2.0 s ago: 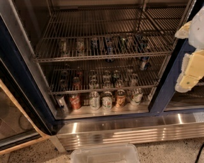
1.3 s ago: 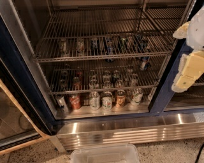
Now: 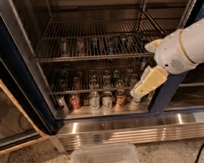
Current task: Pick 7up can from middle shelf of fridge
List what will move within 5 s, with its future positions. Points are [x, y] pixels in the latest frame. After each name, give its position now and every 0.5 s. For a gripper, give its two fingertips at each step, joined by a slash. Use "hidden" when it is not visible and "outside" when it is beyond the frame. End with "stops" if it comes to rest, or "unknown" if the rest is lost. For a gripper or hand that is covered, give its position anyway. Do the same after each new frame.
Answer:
robot gripper with yellow fingers: [132, 94]/[145, 47] [116, 101]/[131, 56] [104, 102]/[121, 61] [93, 102]/[113, 64] [88, 101]/[109, 65] [87, 100]/[112, 70] [87, 99]/[115, 76] [82, 98]/[111, 76] [77, 94]/[108, 72] [72, 88]/[104, 67] [70, 83]/[103, 64]

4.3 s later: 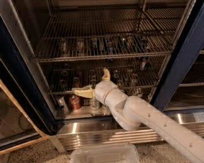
robot gripper with yellow fingers: [72, 90]/[105, 68] [71, 85]/[103, 65] [69, 80]/[102, 62] [68, 75]/[100, 58] [66, 70]/[97, 53] [63, 65]/[93, 50] [61, 64]/[91, 49] [62, 62]/[92, 48] [64, 60]/[92, 47] [64, 57]/[91, 46] [64, 55]/[90, 46]

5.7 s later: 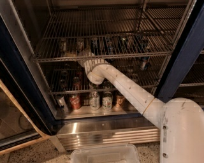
silver 7up can: [81, 47] [81, 47] [81, 47] [81, 47] [81, 47] [80, 47] [78, 47] [78, 47] [78, 47] [79, 51] [80, 55]
robot gripper with yellow fingers: [65, 53]/[89, 45] [66, 51]/[89, 44] [66, 50]/[89, 43] [67, 50]/[88, 42] [67, 49]/[88, 42] [69, 48]/[87, 42] [71, 46]/[83, 43] [73, 46]/[82, 43] [73, 46]/[82, 44] [73, 50]/[84, 48] [73, 55]/[86, 52]

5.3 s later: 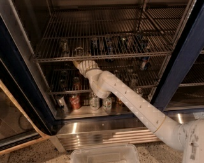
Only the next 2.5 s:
silver 7up can: [80, 57] [81, 64] [83, 70] [81, 78] [83, 83] [86, 85]
robot gripper with yellow fingers: [73, 57]/[87, 54] [74, 62]/[88, 59] [74, 66]/[90, 63] [72, 74]/[88, 71] [73, 80]/[91, 76] [76, 82]/[94, 79]

